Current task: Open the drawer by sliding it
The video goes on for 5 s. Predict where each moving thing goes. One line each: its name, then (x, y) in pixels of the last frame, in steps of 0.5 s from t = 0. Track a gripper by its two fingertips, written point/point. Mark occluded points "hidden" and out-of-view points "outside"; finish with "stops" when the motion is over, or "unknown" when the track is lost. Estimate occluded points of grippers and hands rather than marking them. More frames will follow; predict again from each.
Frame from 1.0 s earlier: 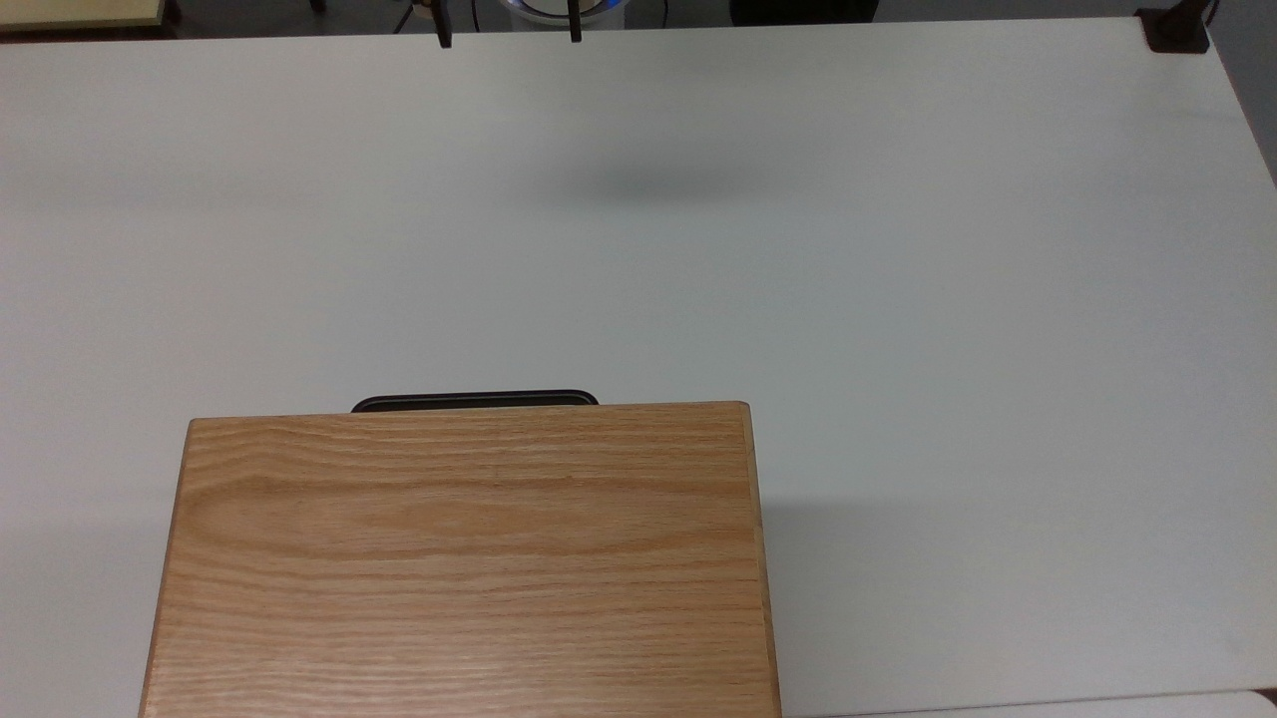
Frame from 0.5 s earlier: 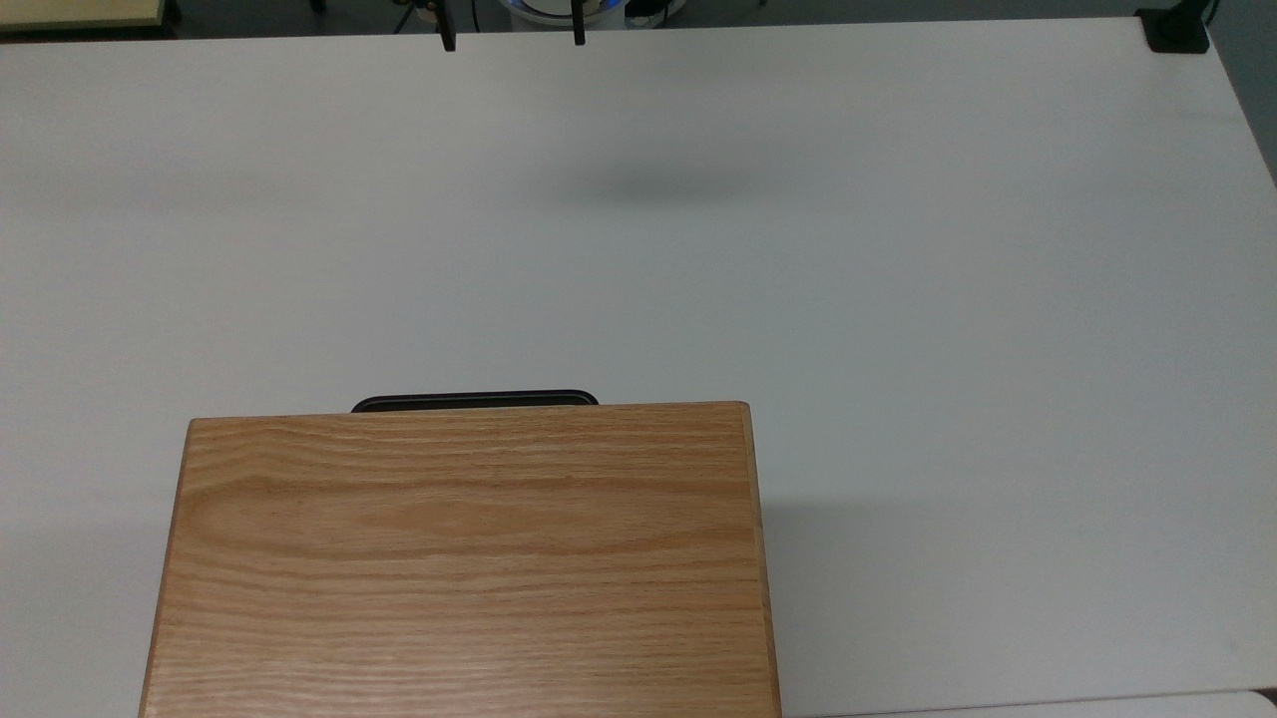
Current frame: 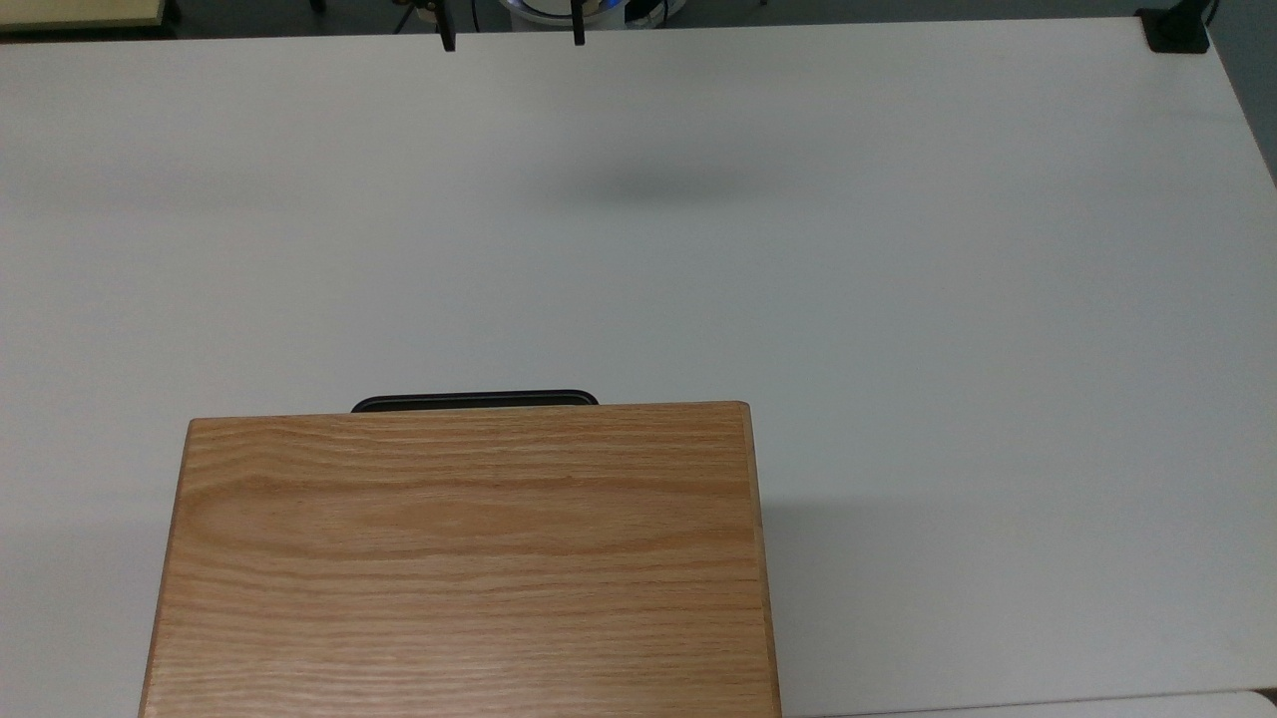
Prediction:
wooden drawer with black handle: (473, 594) (473, 594) (473, 594) (473, 594) (473, 594) (473, 594) (473, 594) (473, 591) (481, 532) (505, 404) (518, 324)
wooden cabinet: (465, 578) (465, 578) (465, 578) (465, 578) (465, 578) (465, 578) (465, 578) (465, 578) (470, 577) (484, 571) (493, 569)
gripper: (459, 45)/(577, 38) (454, 43)/(572, 39) (444, 64)/(546, 96) (439, 181)/(474, 234) (412, 264)/(412, 291) (397, 340)/(392, 366) (421, 404)/(415, 429) (432, 423)/(430, 434) (443, 357)/(442, 368) (477, 224)/(481, 235) (494, 142)/(500, 154)

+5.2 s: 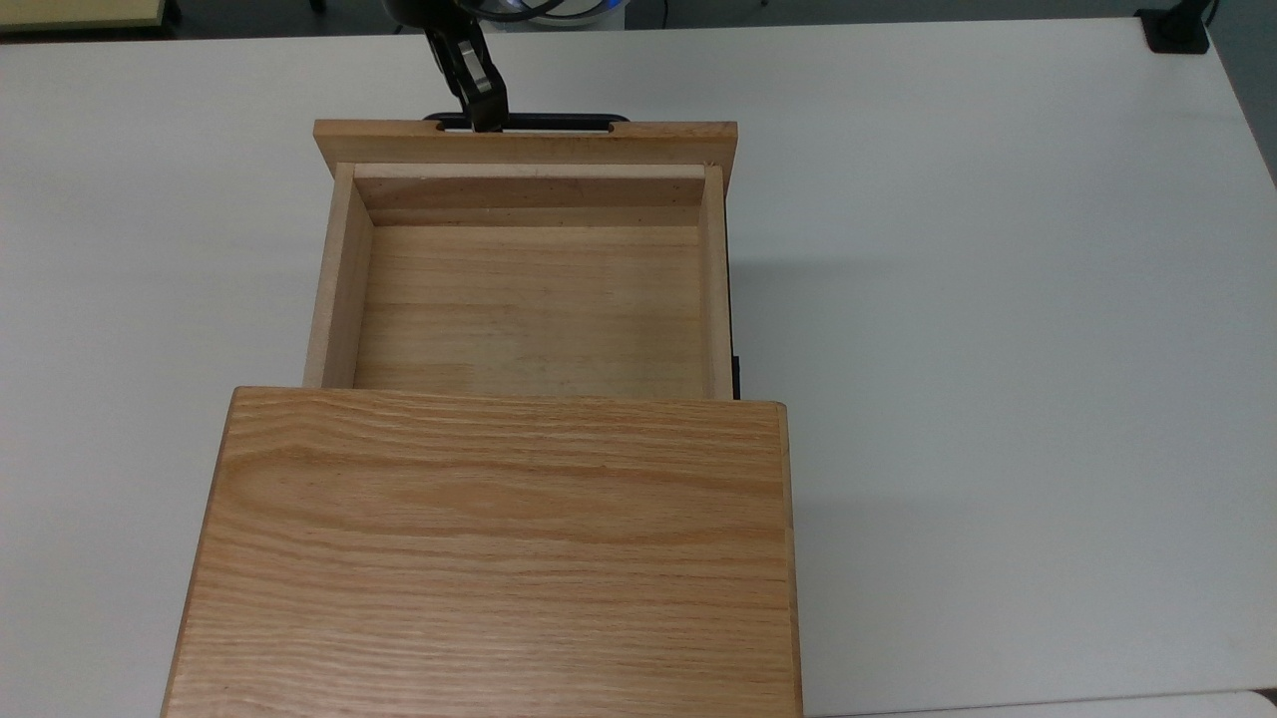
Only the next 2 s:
gripper: (493, 134)/(499, 146) (485, 91)/(513, 114) outside/(539, 27) outside (451, 34)/(565, 46)

